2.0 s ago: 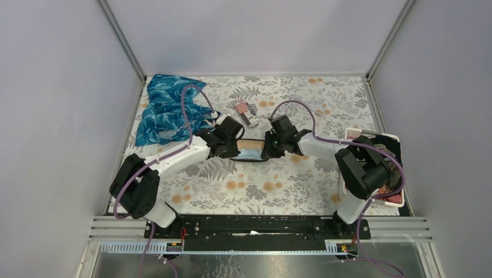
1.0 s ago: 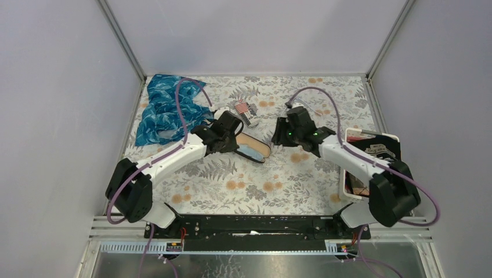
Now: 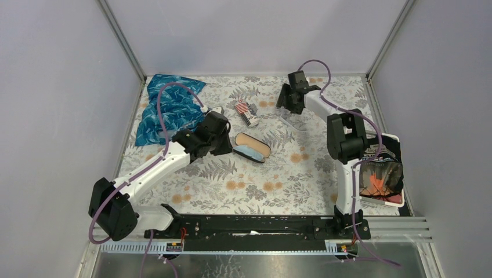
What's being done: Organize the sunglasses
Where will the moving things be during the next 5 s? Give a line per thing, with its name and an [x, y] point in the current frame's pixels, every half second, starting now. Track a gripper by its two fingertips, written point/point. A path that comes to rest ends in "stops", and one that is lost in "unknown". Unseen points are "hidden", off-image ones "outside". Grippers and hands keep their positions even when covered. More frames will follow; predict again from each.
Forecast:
white-framed sunglasses: [289, 120] [291, 123] [299, 144] [302, 148] [302, 149] [302, 150] [302, 153] [303, 156] stops
robot's left gripper: [230, 149]/[232, 149] [231, 151]/[233, 151] [238, 155]/[239, 155] [266, 153]/[271, 153] [286, 144]/[290, 144] [284, 146]/[288, 146] [288, 144]/[292, 144] [295, 147]/[298, 147] [293, 148]/[297, 148] [290, 147]/[293, 147] [290, 147]/[293, 147]
robot's right gripper: [278, 107]/[291, 112] [285, 119]/[286, 120] [291, 152]/[296, 153] [308, 150]/[317, 155] [312, 159]/[321, 166] [311, 161]/[317, 166] [309, 163]/[311, 164] [300, 158]/[304, 161] [305, 147]/[313, 151] [312, 157]/[323, 159] [316, 160]/[325, 162]

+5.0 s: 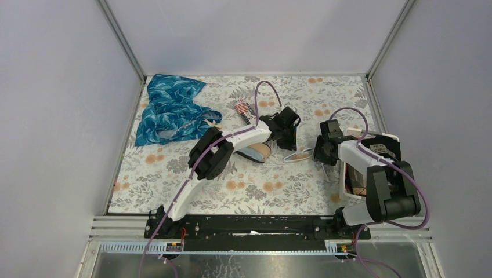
white-framed sunglasses: [301, 157] [301, 156] [300, 156] [299, 157] [300, 157] [300, 157] [300, 157] [299, 156] [297, 155] [295, 154] [284, 150]
robot's left gripper: [290, 147]/[293, 147] [292, 150]/[295, 150] [294, 153]/[297, 153] [282, 152]/[285, 152] [280, 149]/[283, 149] [280, 150]/[283, 149] [284, 160]/[287, 160] [283, 165]/[286, 165] [283, 166]/[286, 166] [273, 157]/[276, 157] [264, 152]/[275, 149]
robot's right gripper: [316, 160]/[325, 162] [315, 161]/[315, 161] [306, 156]/[308, 157] [306, 150]/[313, 154] [306, 155]/[310, 157] [305, 158]/[308, 159] [302, 150]/[312, 156] [302, 155]/[308, 159] [305, 159]/[308, 160] [296, 153]/[297, 154] [283, 149]/[284, 149]

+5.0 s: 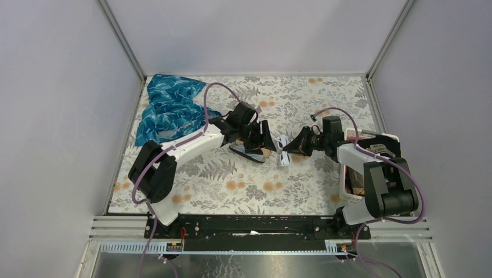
white-framed sunglasses: [284, 150] [280, 145] [278, 143] [278, 143] [277, 143] [276, 142] [272, 141] [270, 142] [275, 153] [285, 166] [287, 170]
robot's left gripper: [263, 152]/[275, 149] [262, 148]/[273, 138] [268, 145]/[278, 134] [276, 143]/[284, 135] [279, 140]/[281, 137] [277, 140]/[279, 138] [275, 138]/[278, 136] [264, 121]/[270, 121] [253, 116]/[258, 119] [244, 115]/[250, 118] [230, 130]/[237, 131]
robot's right gripper: [283, 149]/[284, 149] [279, 142]/[279, 143] [278, 141]/[278, 141] [278, 141]/[278, 142] [278, 143]/[278, 143] [278, 140]/[282, 146] [287, 141]/[299, 144] [291, 140]/[305, 144] [292, 139]/[306, 144] [292, 142]/[307, 147] [281, 165]/[291, 167]

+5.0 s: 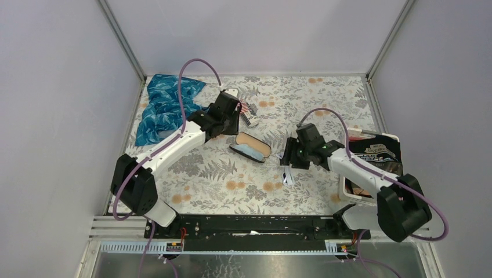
white-framed sunglasses: [287, 170] [286, 170] [286, 167] [282, 161] [277, 157] stops
robot's left gripper: [230, 128]/[237, 129] [233, 133]/[240, 133] [235, 135]/[242, 135] [239, 141]/[257, 139] [253, 151]/[267, 144] [266, 152]/[278, 146] [275, 151]/[282, 147] [271, 147]/[278, 143] [269, 147]/[278, 142] [262, 149]/[277, 140] [266, 157]/[279, 148]
robot's right gripper: [281, 163]/[292, 165] [285, 169]/[292, 169] [286, 167]/[288, 167] [282, 156]/[283, 156] [278, 155]/[279, 155] stops

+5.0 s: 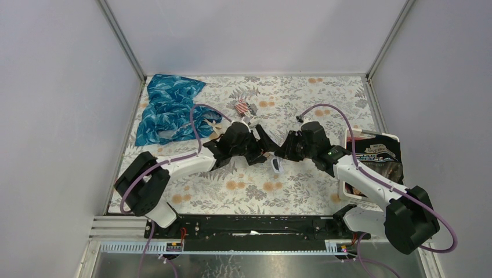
white-framed sunglasses: [275, 155] [276, 155] [275, 155] [274, 155] [274, 155] [274, 155] [267, 150] [248, 132] hidden hidden hidden
robot's left gripper: [267, 158]/[280, 148] [269, 156]/[279, 147] [267, 153]/[277, 143] [267, 153]/[276, 144] [271, 151]/[278, 145] [275, 149]/[277, 147] [269, 138]/[271, 137] [251, 115]/[256, 117] [248, 134]/[251, 137] [254, 130]/[256, 136] [255, 139]/[256, 144]
robot's right gripper: [275, 153]/[277, 154] [276, 154]/[277, 154] [274, 153]/[275, 153] [273, 152]/[275, 153] [273, 152]/[274, 152] [272, 152]/[275, 153] [277, 144]/[292, 147] [295, 136]/[312, 142] [297, 140]/[314, 146] [300, 140]/[318, 146] [301, 140]/[319, 147]

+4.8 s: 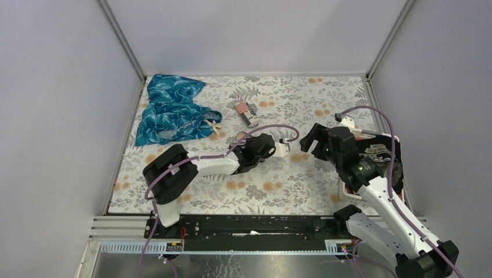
robot's left gripper: [254, 138]/[255, 143] [254, 146]/[255, 150] [251, 147]/[253, 156] [258, 140]/[262, 151] [254, 133]/[263, 146] [220, 141]/[234, 138] [230, 167]/[240, 160] [231, 166]/[240, 158] [231, 160]/[239, 153] [229, 152]/[235, 147] [237, 148]/[237, 148]
robot's right gripper: [301, 141]/[320, 147] [301, 141]/[319, 147] [300, 141]/[318, 147] [300, 141]/[317, 147] [296, 129]/[313, 135] [268, 145]/[283, 147] [253, 125]/[267, 127] [250, 136]/[262, 139] [253, 147]/[265, 150] [262, 143]/[269, 146] [262, 138]/[266, 141]

